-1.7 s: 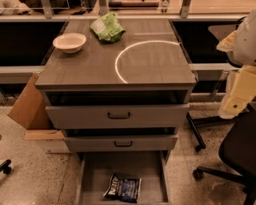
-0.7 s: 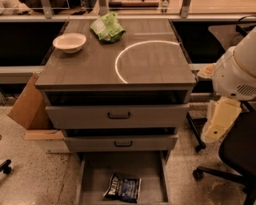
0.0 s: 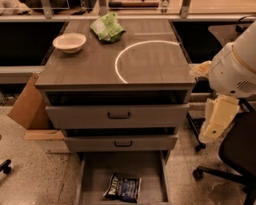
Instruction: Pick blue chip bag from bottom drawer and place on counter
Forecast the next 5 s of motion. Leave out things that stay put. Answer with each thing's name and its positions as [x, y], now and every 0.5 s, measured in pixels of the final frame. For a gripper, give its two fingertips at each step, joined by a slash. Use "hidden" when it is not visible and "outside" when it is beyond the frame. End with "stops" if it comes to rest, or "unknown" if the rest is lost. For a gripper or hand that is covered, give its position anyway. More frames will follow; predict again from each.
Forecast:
robot gripper with yellow fingers: [190, 73]/[202, 141] [177, 81]/[192, 148] [171, 90]/[186, 153] [161, 104]/[172, 160] [154, 114]/[164, 164] [149, 123]/[159, 170] [142, 135]/[154, 179] [139, 147]/[149, 189] [137, 153]/[145, 194] [135, 157]/[143, 197] [132, 159]/[140, 198]

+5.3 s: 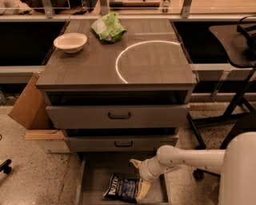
robot gripper with yellow fingers: [130, 161]/[138, 199] [127, 164]/[133, 201] [123, 168]/[129, 203] [124, 168]/[129, 203] [124, 168]/[129, 203] [124, 168]/[129, 203] [124, 168]/[129, 203] [124, 172]/[129, 203] [124, 171]/[129, 203] [125, 168]/[129, 202] [124, 169]/[128, 202]

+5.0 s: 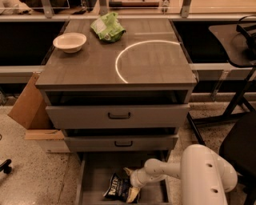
blue chip bag: [123, 189] [123, 188] [122, 187] [129, 189] [136, 190] [136, 186] [138, 174] [137, 159] [142, 141] [146, 123] [150, 105]
robot gripper with yellow fingers: [124, 169]/[128, 202] [123, 174]/[125, 196] [122, 179]/[122, 191] [130, 181]/[131, 193] [137, 183]/[139, 195] [137, 178]/[140, 191] [139, 166]/[142, 181] [139, 149]/[143, 165] [146, 131]/[148, 148] [152, 113]/[152, 131] [157, 95]/[155, 113]

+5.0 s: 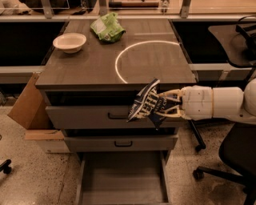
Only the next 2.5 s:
blue chip bag: [150, 105] [147, 77] [141, 51] [134, 39] [130, 47] [128, 56]
robot gripper with yellow fingers: [157, 95]/[155, 113] [155, 66]/[151, 85] [150, 40]/[144, 58] [145, 28]/[138, 45] [138, 24]/[129, 49] [134, 20]/[123, 54]

